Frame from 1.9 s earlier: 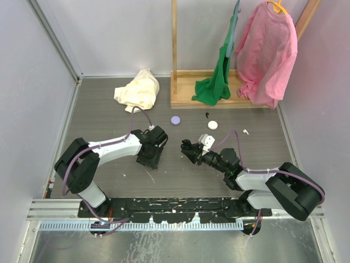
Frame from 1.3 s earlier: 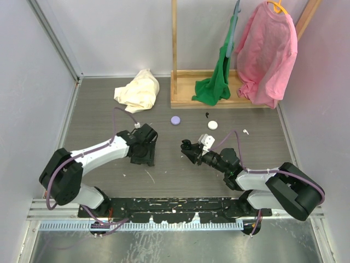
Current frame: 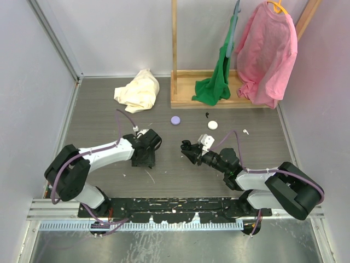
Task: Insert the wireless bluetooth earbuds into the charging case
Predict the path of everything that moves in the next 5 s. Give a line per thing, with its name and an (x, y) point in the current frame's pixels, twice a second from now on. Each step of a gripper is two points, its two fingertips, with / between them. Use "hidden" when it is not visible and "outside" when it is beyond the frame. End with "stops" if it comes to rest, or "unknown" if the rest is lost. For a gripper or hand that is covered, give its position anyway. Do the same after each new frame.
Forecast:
black charging case: (186, 145) (186, 145) (186, 145) (186, 145) (186, 145) (186, 145) (186, 145) (186, 146) (186, 146) (186, 142) (186, 135)
black earbud: (150, 167) (150, 167) (149, 167) (149, 167) (148, 168) (148, 167) (148, 167) (148, 165) (148, 160) (155, 150) hidden
robot's left gripper: (140, 165)/(151, 165) (143, 163)/(150, 163) (145, 165)/(150, 165) (145, 165)/(150, 165) (143, 166)/(148, 167) (144, 164)/(150, 164) (145, 165)/(150, 165) (147, 164)/(150, 164) (148, 158)/(150, 158) (153, 139)/(155, 140) (164, 128)/(167, 129)
robot's right gripper: (182, 150)/(185, 146) (182, 150)/(185, 146) (182, 150)/(185, 146) (182, 150)/(185, 146) (182, 150)/(184, 146) (182, 150)/(184, 146) (182, 151)/(185, 147) (182, 151)/(185, 147) (182, 152)/(184, 148) (182, 147)/(185, 143) (181, 140)/(184, 136)

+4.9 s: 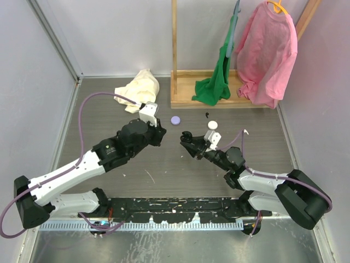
black charging case: (186, 136) (185, 130) (184, 130) (183, 131) (182, 131) stops
robot's left gripper: (163, 129)/(165, 130) (176, 128)/(178, 130) (182, 127)/(183, 129) (183, 129)/(184, 132) (182, 130)/(184, 132) (181, 131)/(183, 134) (176, 130)/(184, 138) (168, 127)/(179, 135) (162, 124)/(174, 130) (167, 127)/(177, 135) (171, 126)/(182, 134)
robot's right gripper: (181, 141)/(184, 137) (178, 134)/(181, 130) (176, 135)/(179, 130) (176, 136)/(179, 131) stops

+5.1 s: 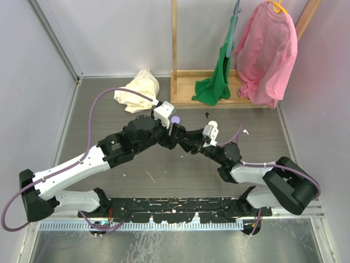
black charging case: (180, 131) (180, 131) (176, 135) (173, 138) (172, 140) (171, 141) (171, 142) (169, 140) (168, 138) (169, 136) (170, 134)
robot's left gripper: (170, 126)/(182, 134) (157, 125)/(168, 133) (164, 131)/(170, 139) (168, 132)/(170, 137) (169, 134)/(171, 137) (168, 135)/(169, 137) (166, 136)/(167, 138) (165, 136)/(166, 138) (162, 132)/(166, 140) (159, 136)/(164, 143) (163, 134)/(166, 138)
robot's right gripper: (173, 136)/(176, 131) (174, 137)/(176, 132) (171, 142)/(172, 137) (168, 146)/(168, 141) (167, 147)/(167, 142) (167, 148)/(167, 143) (167, 150)/(167, 141) (167, 149)/(167, 143) (165, 146)/(166, 141) (166, 144)/(166, 139) (166, 143)/(167, 138)

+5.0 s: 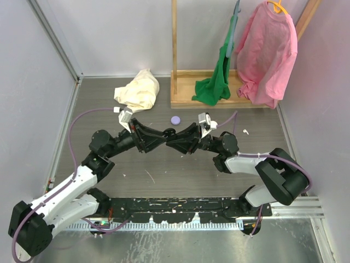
black charging case: (170, 134) (170, 133) (171, 134) (171, 135) (168, 139) (168, 142) stops
robot's left gripper: (164, 134)/(166, 138) (166, 134)/(168, 138) (169, 134)/(170, 137) (169, 133)/(170, 136) (165, 137)/(166, 140) (165, 142)/(166, 145) (164, 141)/(167, 150) (165, 144)/(168, 151) stops

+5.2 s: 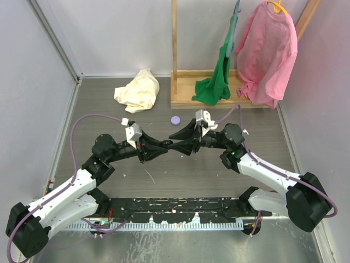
black charging case: (166, 144) (167, 146) (166, 146) (162, 142) (158, 139) stops
robot's left gripper: (166, 145)/(167, 149) (167, 147)/(167, 151) (166, 148)/(167, 152) (160, 144)/(162, 147) (157, 141)/(159, 144) stops
robot's right gripper: (169, 145)/(169, 137) (169, 143)/(170, 134) (169, 138)/(171, 129) (184, 121)/(192, 116) (203, 117)/(210, 116) (206, 112)/(212, 112) (205, 114)/(209, 114) (202, 117)/(205, 118) (193, 140)/(196, 139) (199, 160)/(203, 159) (198, 161)/(204, 159)

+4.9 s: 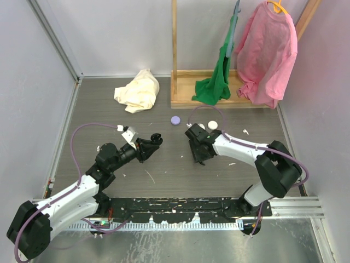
robot's right gripper: (198, 161)/(205, 159) (198, 163)/(204, 160) (199, 164)/(202, 162) (198, 162)/(205, 160) (197, 168)/(203, 166) (196, 162)/(202, 160) (198, 161)/(203, 159) (198, 163)/(203, 161) (198, 163)/(202, 161) (190, 148)/(193, 147) (172, 134)/(175, 132)

